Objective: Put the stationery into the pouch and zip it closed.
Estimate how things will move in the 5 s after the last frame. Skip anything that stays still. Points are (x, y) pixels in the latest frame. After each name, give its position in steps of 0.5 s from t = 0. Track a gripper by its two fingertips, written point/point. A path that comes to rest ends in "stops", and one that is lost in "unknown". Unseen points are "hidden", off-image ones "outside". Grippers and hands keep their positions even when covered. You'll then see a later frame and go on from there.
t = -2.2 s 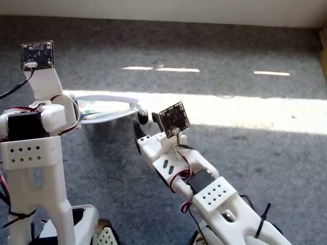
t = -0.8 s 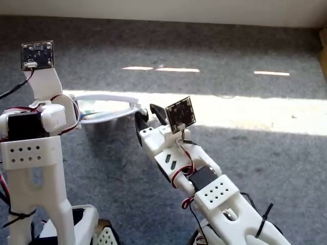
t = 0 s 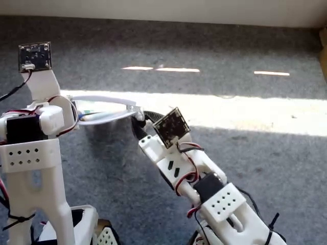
translucent white zipper pouch: (102, 112) (115, 115) (128, 117) (153, 117) (181, 110) (188, 111) (195, 114) (195, 113) (197, 110) (201, 109) (204, 111)
left gripper: (69, 108)/(77, 109) (87, 103)/(101, 105) (105, 98)/(125, 101) (134, 95)/(156, 104) (164, 100)/(187, 115) (167, 98)/(192, 114) (156, 90)/(183, 104) (126, 93)/(156, 107) (112, 107)/(142, 121) (125, 124)/(152, 139) (148, 135)/(171, 152)
right gripper: (132, 116)/(143, 111) (138, 138)/(148, 131) (145, 159)/(153, 152) (151, 152)/(157, 148) (150, 152)/(156, 147) (150, 152)/(157, 147) (151, 151)/(157, 146) (157, 151)/(163, 147) (170, 147)/(177, 144) (184, 142)/(191, 139) (190, 143)/(198, 140)

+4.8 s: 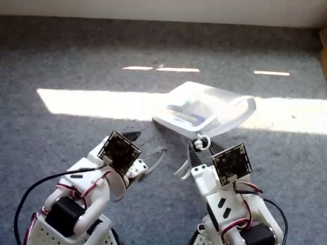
translucent white zipper pouch: (203, 110) (204, 113) (201, 122) (198, 129) (197, 133) (195, 136) (191, 131) (189, 132) (187, 133) (184, 132) (178, 124)
left gripper: (142, 132)/(167, 150) (157, 139)/(178, 156) (161, 138)/(181, 155) (166, 141)/(183, 159) (168, 143)/(183, 163) (171, 146)/(174, 164) (174, 147)/(174, 155) (171, 148)/(172, 155) (169, 148)/(169, 154) (164, 147)/(165, 152) (149, 139)/(153, 144)
right gripper: (190, 142)/(197, 139) (191, 143)/(199, 141) (185, 152)/(193, 149) (178, 162)/(186, 158) (175, 168)/(182, 163) (169, 179)/(177, 172) (187, 156)/(197, 150) (202, 145)/(213, 140) (217, 133)/(229, 131) (233, 121)/(245, 121) (257, 108)/(261, 109)

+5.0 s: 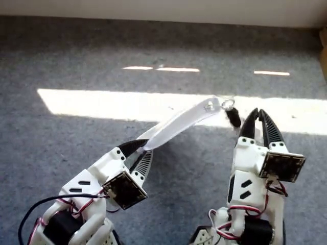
translucent white zipper pouch: (178, 124) (173, 121) (143, 103) (109, 90) (105, 105) (119, 127) (134, 148) stops
left gripper: (149, 139)/(153, 144) (145, 137)/(149, 140) (113, 125)/(122, 125) (92, 109)/(99, 112) (110, 112)/(114, 116) (113, 121)/(126, 129) (111, 132)/(134, 143) (110, 131)/(119, 135) (110, 142)/(113, 143) (107, 153)/(110, 155) (104, 158)/(107, 159)
right gripper: (257, 108)/(261, 109) (272, 108)/(276, 110) (260, 111)/(266, 112) (261, 111)/(289, 117) (252, 110)/(283, 115) (249, 109)/(280, 114) (249, 109)/(280, 114) (242, 125)/(254, 127) (230, 144)/(234, 144) (221, 156)/(224, 155) (216, 165)/(220, 164)

